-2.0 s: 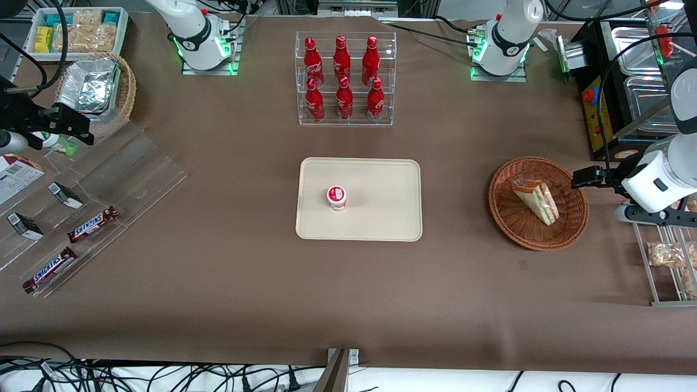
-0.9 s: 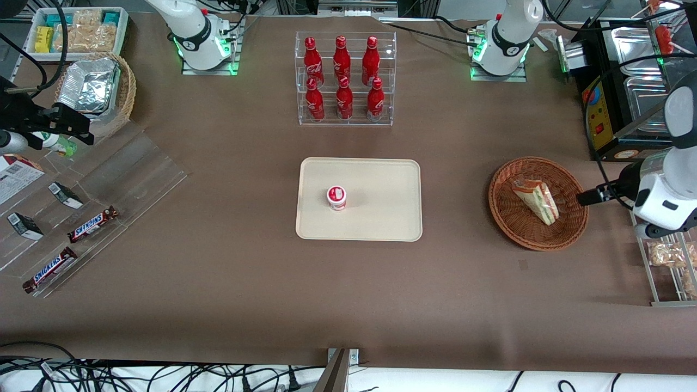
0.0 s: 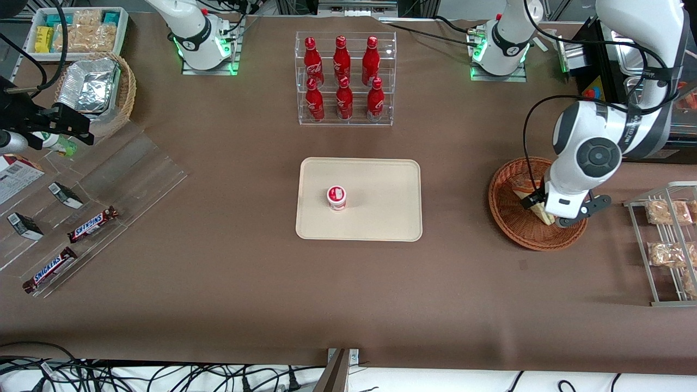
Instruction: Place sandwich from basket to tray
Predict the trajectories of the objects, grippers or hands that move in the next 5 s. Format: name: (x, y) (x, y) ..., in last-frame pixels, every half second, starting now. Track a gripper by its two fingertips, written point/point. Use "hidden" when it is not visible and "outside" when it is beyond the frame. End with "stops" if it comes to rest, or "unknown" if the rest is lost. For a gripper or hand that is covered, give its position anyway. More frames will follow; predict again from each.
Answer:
wrapped triangular sandwich: (536, 201) (536, 201) (536, 201) (536, 201) (536, 201) (535, 201) (510, 198) (472, 194) (433, 190) (407, 189) (399, 195)
gripper: (529, 203)/(557, 187) (527, 203)/(553, 187) (532, 203)/(557, 185) (529, 203)/(552, 184) (531, 199)/(546, 185) (533, 198)/(543, 189) (532, 194)/(545, 187) (484, 177)/(499, 173) (427, 172)/(441, 171) (396, 172)/(409, 170) (391, 183)/(404, 182)

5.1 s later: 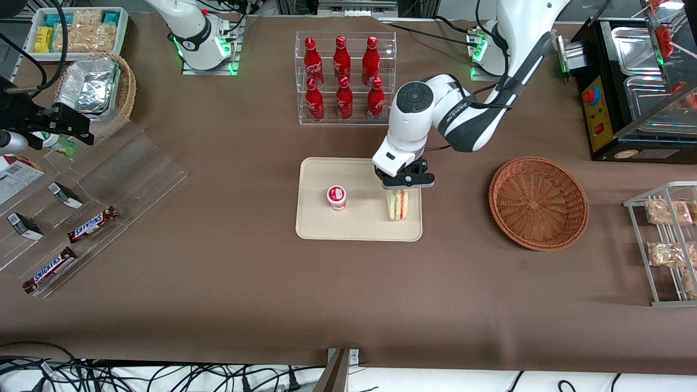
gripper: (391, 184)/(404, 183) (392, 186)/(405, 185) (388, 183)/(401, 182) (388, 183)/(401, 183) (386, 183)/(404, 182) (375, 187)/(404, 182) (376, 180)/(408, 171) (446, 192)/(483, 185) (506, 197)/(545, 192) (551, 198)/(591, 198) (582, 194)/(624, 197)

